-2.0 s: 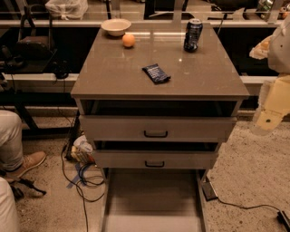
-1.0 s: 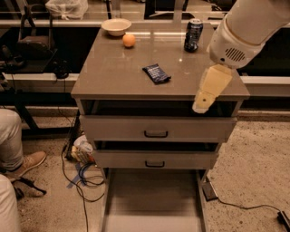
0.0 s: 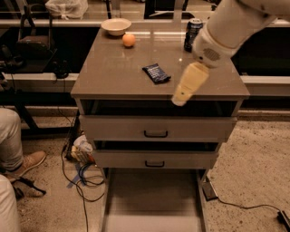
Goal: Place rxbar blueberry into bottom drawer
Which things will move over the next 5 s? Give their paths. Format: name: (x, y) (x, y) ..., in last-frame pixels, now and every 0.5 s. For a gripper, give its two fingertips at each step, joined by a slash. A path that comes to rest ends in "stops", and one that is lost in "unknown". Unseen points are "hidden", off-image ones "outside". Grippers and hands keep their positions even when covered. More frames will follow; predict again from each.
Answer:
dark blue rxbar blueberry bar: (156, 74) (156, 74) (156, 74) (156, 74) (156, 74) (156, 74) (156, 74) (154, 71) (159, 65) (171, 76) (177, 81)
white gripper with yellow fingers: (177, 103)/(194, 52) (164, 94)/(184, 54) (150, 85)/(173, 56) (141, 78)/(165, 59) (139, 78)/(163, 63) (140, 77)/(160, 67) (145, 74)/(153, 71) (144, 70)/(151, 69) (149, 63)/(155, 62) (161, 75)/(166, 73) (166, 81)/(172, 78)

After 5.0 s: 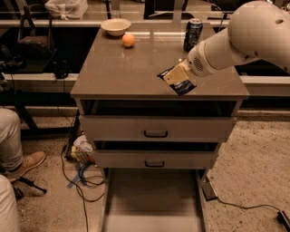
dark blue rxbar blueberry bar: (177, 81) (185, 107) (192, 133) (198, 150) (190, 160) (179, 173) (164, 191) (161, 196) (157, 197) (147, 196) (141, 198)
white gripper with yellow fingers: (166, 81)/(172, 78) (173, 105)/(179, 104) (180, 130)/(185, 130) (185, 146)/(190, 147) (179, 156)/(184, 156) (169, 171)/(174, 170) (157, 189)/(161, 188) (153, 194)/(157, 193) (150, 194)/(154, 194) (141, 194)/(145, 193) (136, 196)/(139, 195)

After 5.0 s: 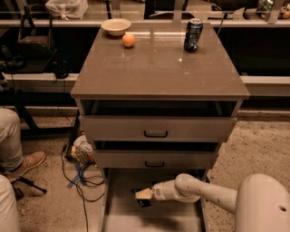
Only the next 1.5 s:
dark blue rxbar blueberry bar: (141, 198) (140, 202) (141, 204) (142, 207)
white gripper with yellow fingers: (136, 196)/(139, 195) (135, 199)/(138, 198) (136, 202)/(140, 200) (136, 202)/(141, 199)

